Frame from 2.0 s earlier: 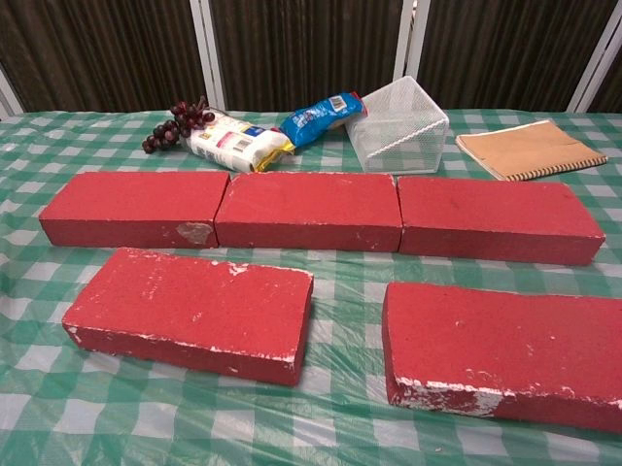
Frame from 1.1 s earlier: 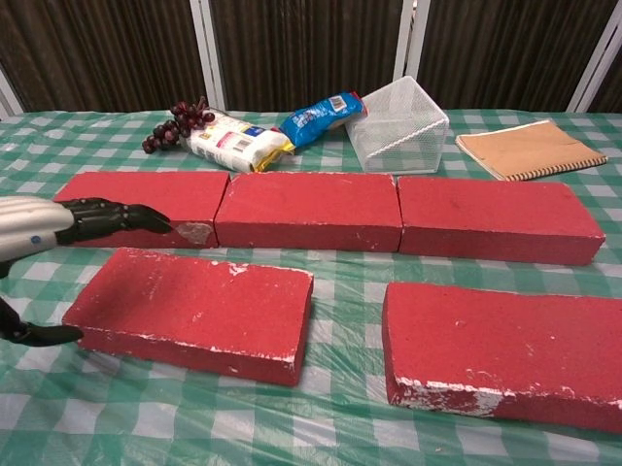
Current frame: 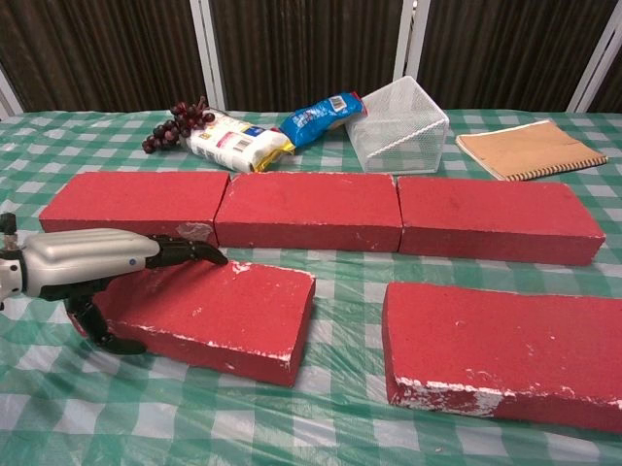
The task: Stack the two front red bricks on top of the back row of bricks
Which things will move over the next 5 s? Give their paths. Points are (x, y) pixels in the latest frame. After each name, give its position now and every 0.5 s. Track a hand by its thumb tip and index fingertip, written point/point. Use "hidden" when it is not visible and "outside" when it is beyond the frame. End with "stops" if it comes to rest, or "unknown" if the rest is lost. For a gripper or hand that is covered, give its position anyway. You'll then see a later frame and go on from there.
red brick with lightly chipped edges: (193, 313) (187, 306) (179, 223) (187, 166) (218, 169) (221, 178) (222, 178) stops
left robot hand: (147, 349)/(227, 262) (141, 346)/(222, 253) (139, 268)/(212, 170) (159, 205)/(219, 119) (191, 202)/(238, 128) (195, 210)/(241, 137) (195, 211)/(240, 139) (195, 213)/(240, 142) (195, 212)/(240, 141) (184, 205)/(234, 125) (35, 275)/(97, 171)

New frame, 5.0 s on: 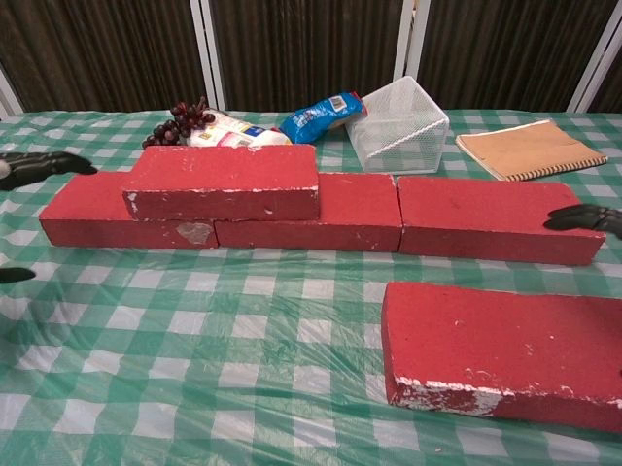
red brick with large white chipped patch: (522, 354) (522, 354) (519, 354) (520, 282) (462, 166) (456, 156) (444, 166) (432, 173) (426, 179) (424, 183) (425, 184)
left robot hand: (35, 275)/(97, 171) (2, 314)/(66, 211) (0, 313)/(60, 209) (0, 306)/(54, 202) (0, 297)/(44, 193) (0, 294)/(40, 190) (0, 293)/(38, 189) (0, 294)/(39, 191) stops
right robot hand: (620, 372)/(544, 225) (535, 412)/(471, 282) (514, 399)/(464, 288) (510, 321)/(466, 217) (458, 190)/(415, 114) (449, 173)/(411, 112) (436, 182)/(403, 125) (422, 189)/(392, 131) (414, 195)/(387, 137) (412, 199)/(384, 132) (414, 203)/(383, 131)

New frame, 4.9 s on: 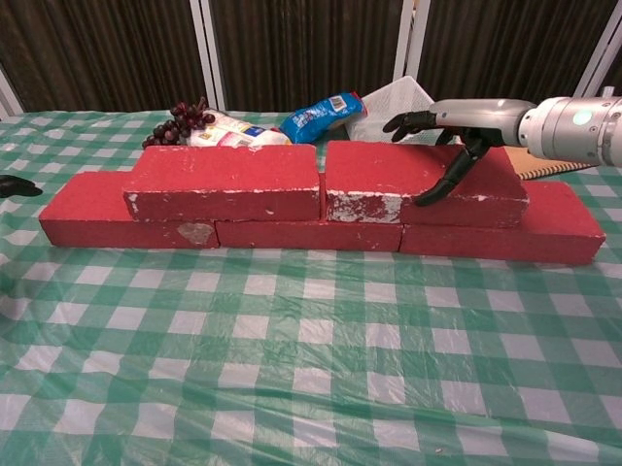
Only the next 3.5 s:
right robot hand: (414, 202)/(383, 130) (415, 205)/(382, 134) (423, 209)/(387, 139) (503, 187)/(467, 112) (552, 192)/(520, 129) (544, 217)/(520, 172) (517, 220)/(499, 169) (523, 217)/(501, 172)

